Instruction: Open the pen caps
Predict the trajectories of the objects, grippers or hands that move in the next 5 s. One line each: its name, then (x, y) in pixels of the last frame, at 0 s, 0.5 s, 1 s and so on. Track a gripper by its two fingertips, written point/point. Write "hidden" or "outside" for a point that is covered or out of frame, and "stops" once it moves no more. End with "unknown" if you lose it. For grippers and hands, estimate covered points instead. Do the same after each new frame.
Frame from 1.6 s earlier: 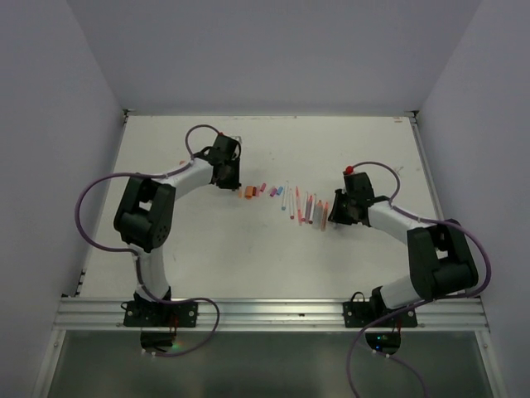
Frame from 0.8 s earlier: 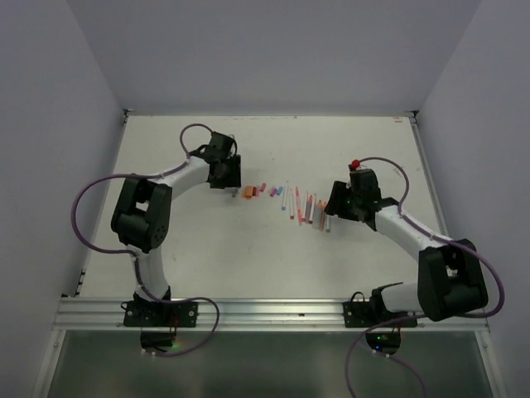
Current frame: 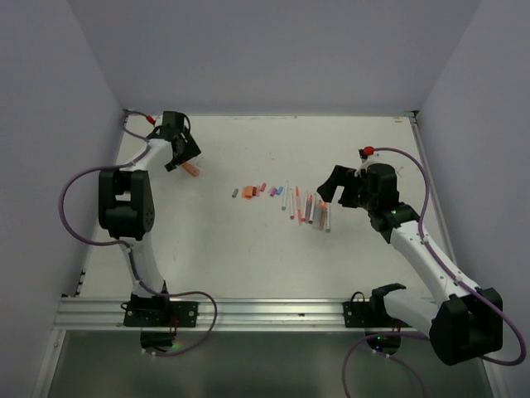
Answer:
orange highlighter: (190, 168) (189, 172) (188, 175) (196, 176) (212, 173) (223, 172) (224, 173) (224, 174) (225, 177) (222, 174) (220, 170)
robot's left gripper: (176, 166)/(194, 156) (180, 166)/(192, 159) (183, 166)/(187, 164) (184, 173)/(188, 170) (213, 170)/(216, 167) (217, 167)/(220, 164) (217, 167)/(221, 164) (216, 166)/(219, 162) (217, 169)/(220, 166) (205, 163)/(207, 159) (206, 161)/(209, 158)
robot's right gripper: (319, 189)/(343, 192) (318, 189)/(341, 192) (315, 192)/(339, 194) (283, 202)/(304, 196) (240, 200)/(255, 191) (230, 189)/(238, 184) (226, 185)/(234, 181) (228, 184)/(230, 182) (233, 189)/(235, 187) (238, 197)/(240, 196) (243, 201)/(244, 200)

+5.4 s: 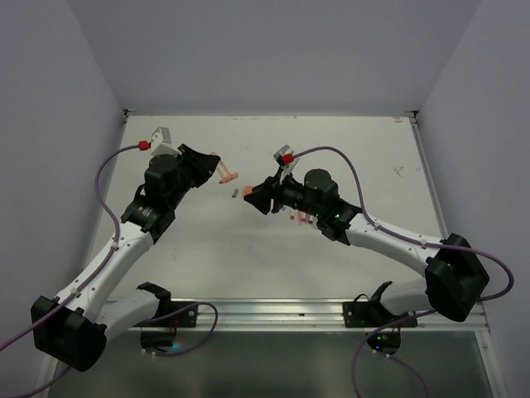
orange highlighter: (224, 172) (239, 184) (240, 186) (242, 188) (243, 189) (245, 183) (243, 178) (241, 180) stops
robot's left gripper: (213, 160)/(217, 157) (226, 164)/(230, 162) (232, 164)/(235, 163) (235, 167)/(238, 165) (233, 167)/(242, 165) (213, 151)/(231, 151) (221, 159)/(232, 178) (233, 163)/(237, 177) (233, 163)/(236, 173) (234, 162)/(237, 171) (236, 167)/(237, 168)
robot's right gripper: (245, 197)/(252, 189) (243, 194)/(252, 179) (246, 199)/(253, 183) (245, 199)/(248, 189) (246, 199)/(247, 195) (246, 190)/(247, 186) (241, 188)/(241, 185) (240, 191)/(240, 188) stops

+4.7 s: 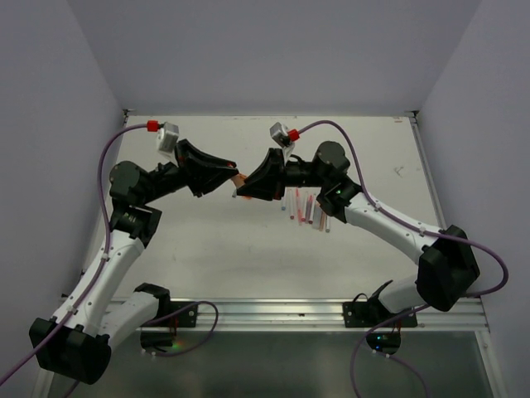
orange highlighter: (238, 179) (236, 180) (235, 180) (235, 181) (239, 192) (252, 210) (265, 229) stops
robot's left gripper: (236, 164)/(237, 169) (236, 168)/(236, 169) (233, 165)/(234, 166) (234, 164)/(234, 166) (235, 166)/(236, 167) (219, 159)/(237, 175) (167, 174)/(196, 171) (161, 176)/(191, 172) (156, 178)/(186, 173) (114, 169)/(150, 158) (92, 182)/(128, 168)
robot's right gripper: (237, 191)/(237, 187) (238, 198)/(238, 184) (248, 196)/(251, 172) (233, 193)/(236, 175) (232, 185)/(232, 183) (248, 214)/(249, 212) (264, 237)/(266, 236) (260, 226)/(266, 226) (278, 200)/(302, 197) (376, 161)/(415, 165) (408, 184)/(449, 190)

